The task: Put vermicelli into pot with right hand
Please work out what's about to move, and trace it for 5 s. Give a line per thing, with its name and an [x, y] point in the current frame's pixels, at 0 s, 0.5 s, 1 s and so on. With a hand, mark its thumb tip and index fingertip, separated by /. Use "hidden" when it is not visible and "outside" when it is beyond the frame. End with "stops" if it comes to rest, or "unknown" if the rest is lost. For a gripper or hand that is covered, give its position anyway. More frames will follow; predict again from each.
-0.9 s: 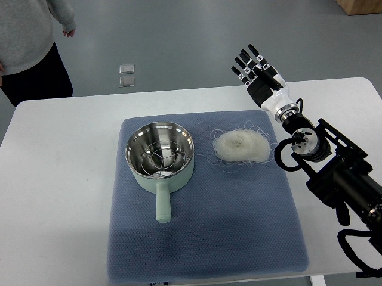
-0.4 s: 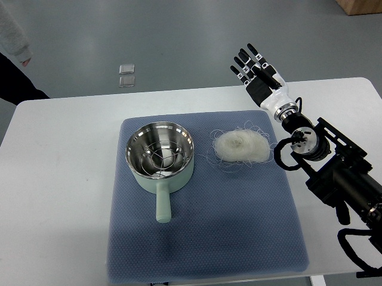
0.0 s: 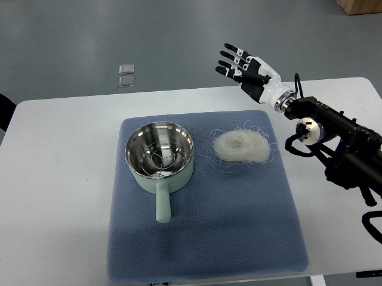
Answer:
white vermicelli bundle: [242, 147] [242, 147] [242, 147] [243, 147] [245, 145] [247, 72] [202, 102] [158, 132] [155, 146] [160, 153] [160, 156]
five-fingered robot hand: [235, 78]/[226, 45] [238, 129]/[211, 99] [256, 145]/[226, 123] [253, 157]/[228, 132] [245, 154]/[231, 134] [249, 81]/[234, 56] [204, 110]/[189, 86] [160, 139]/[144, 116] [161, 152]/[141, 129] [171, 139]/[149, 113] [173, 65]/[162, 34]

